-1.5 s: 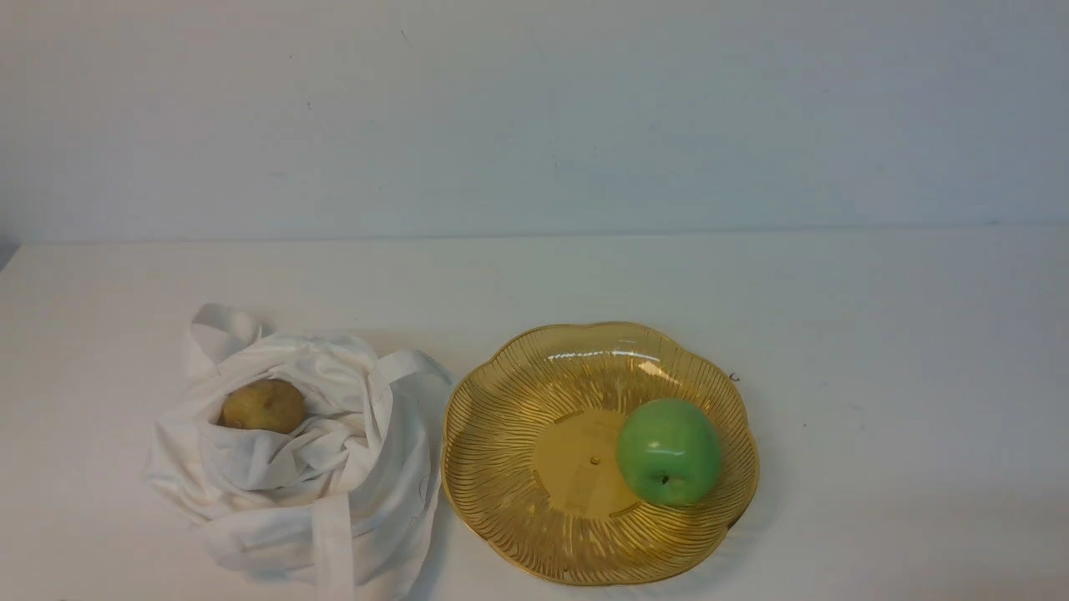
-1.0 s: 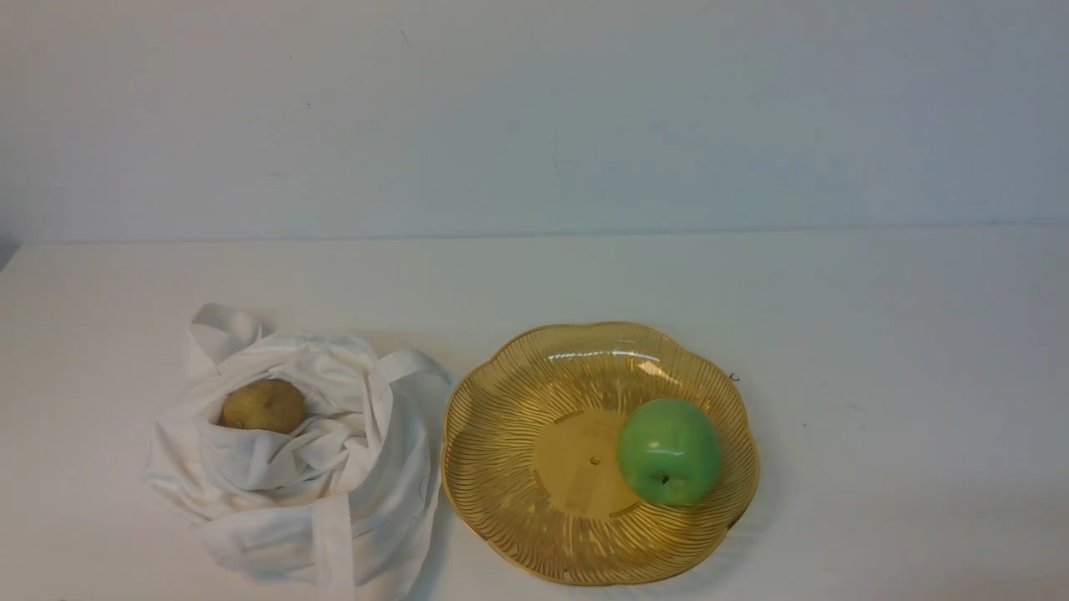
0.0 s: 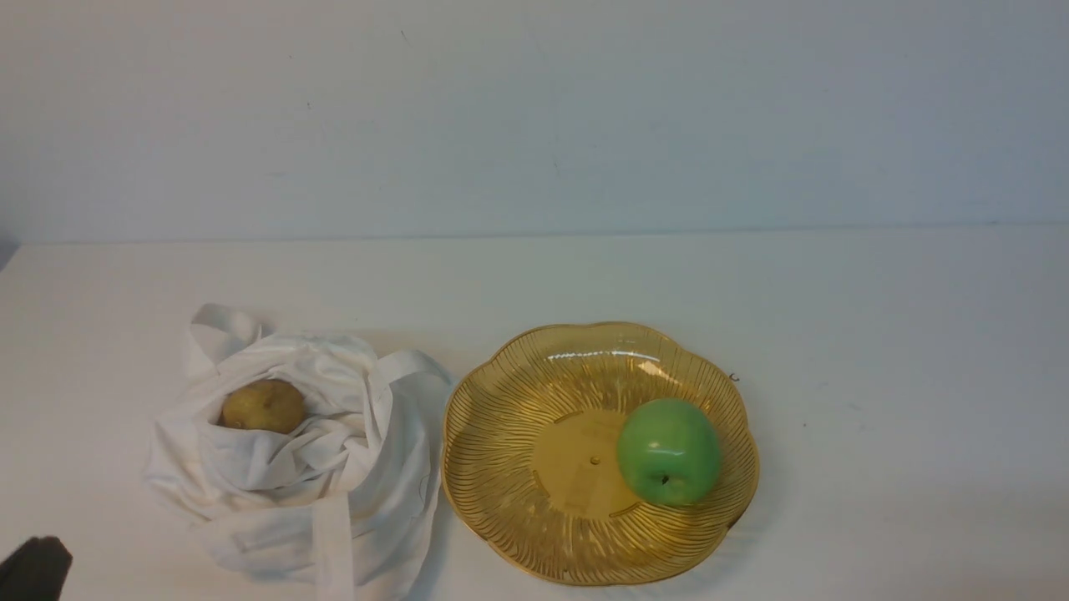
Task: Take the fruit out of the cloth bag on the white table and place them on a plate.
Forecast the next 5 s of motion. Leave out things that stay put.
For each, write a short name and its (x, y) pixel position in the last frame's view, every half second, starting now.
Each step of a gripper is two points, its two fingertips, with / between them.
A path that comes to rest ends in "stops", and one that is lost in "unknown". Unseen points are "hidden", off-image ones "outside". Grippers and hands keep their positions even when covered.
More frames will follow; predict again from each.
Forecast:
brown kiwi fruit: (262, 409) (262, 409) (262, 409) (262, 409) (262, 409) (262, 409) (257, 413) (247, 419) (231, 393) (251, 406) (264, 430)
white cloth bag: (301, 456) (301, 456) (301, 456) (301, 456) (301, 456) (301, 456) (297, 461) (292, 469) (281, 449) (298, 463) (303, 479)
robot's left gripper: (59, 561)/(59, 561) outside outside (216, 388)/(216, 388) (256, 374)/(257, 374) (239, 371)/(297, 389) (243, 390)/(301, 411) (239, 406)/(284, 423) (213, 356)/(263, 373) (244, 382)/(295, 392) (250, 414)/(300, 426)

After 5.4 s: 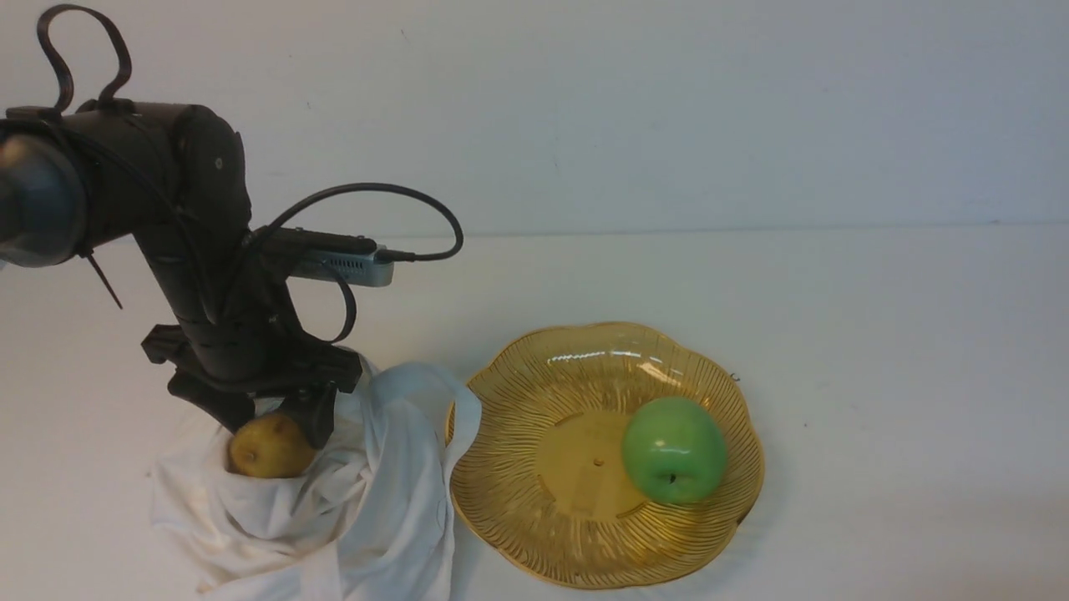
brown kiwi fruit: (274, 447) (270, 454) (315, 448) (433, 424) (551, 401) (560, 474) (546, 506) stops
robot's left gripper: (254, 428)/(317, 439) (250, 446)/(312, 457) (249, 396)/(300, 406) (238, 306)/(294, 314) (529, 374)/(579, 394) (542, 445)/(603, 471) (469, 337)/(486, 346) (85, 50)/(85, 50) outside outside (63, 582)/(63, 582)

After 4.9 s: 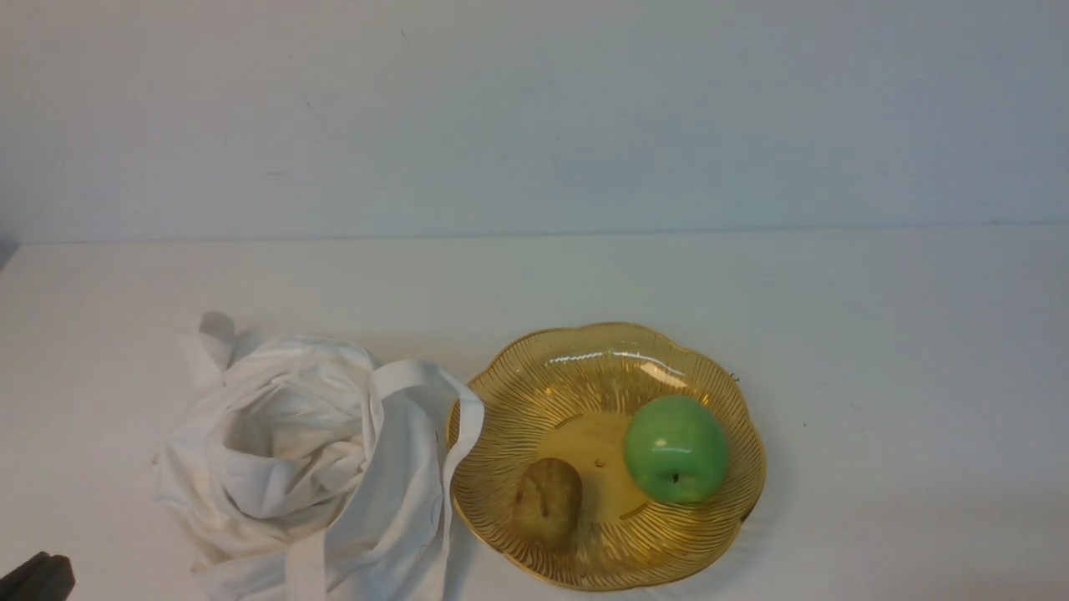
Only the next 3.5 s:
robot's left gripper: (57, 579)/(57, 579) outside stops

